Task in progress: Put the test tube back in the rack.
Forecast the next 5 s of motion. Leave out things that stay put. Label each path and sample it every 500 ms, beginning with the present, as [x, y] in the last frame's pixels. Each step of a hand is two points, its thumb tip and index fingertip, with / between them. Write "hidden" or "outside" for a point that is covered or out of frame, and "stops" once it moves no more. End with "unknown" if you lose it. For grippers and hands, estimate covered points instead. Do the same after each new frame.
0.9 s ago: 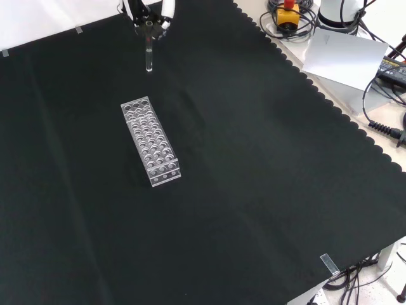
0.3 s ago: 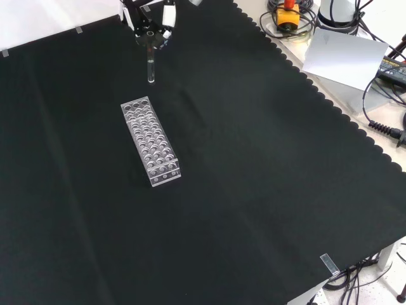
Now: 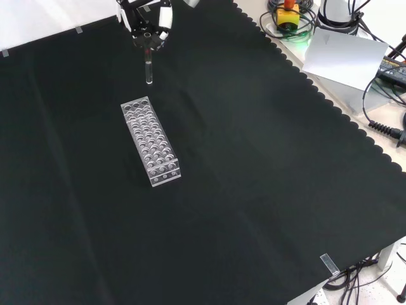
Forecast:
clear glass test tube: [148, 59] [147, 65] [146, 73] [147, 82] [147, 85] [147, 86] [146, 87] [144, 89] [144, 91] [145, 93] [145, 95]
black and white robot hand: [154, 46]/[143, 43] [152, 53]/[140, 50] [151, 61]/[139, 59] [151, 70]/[140, 68] [151, 73]/[140, 72] [151, 75]/[140, 73] [149, 76]/[139, 75] [148, 77]/[137, 77] [148, 79]/[137, 79] [148, 81]/[138, 81] [149, 83]/[138, 83]

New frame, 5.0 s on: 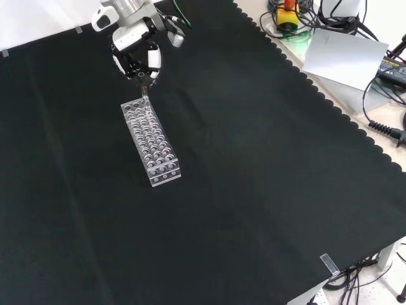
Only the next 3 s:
clear glass test tube: [145, 95] [146, 98] [147, 100] [148, 104] stops
black and white robot hand: [149, 83]/[138, 83] [150, 86]/[140, 85] [152, 90]/[141, 88] [152, 94]/[141, 92] [148, 93]/[121, 95] [142, 87]/[99, 88] [139, 76]/[93, 75]

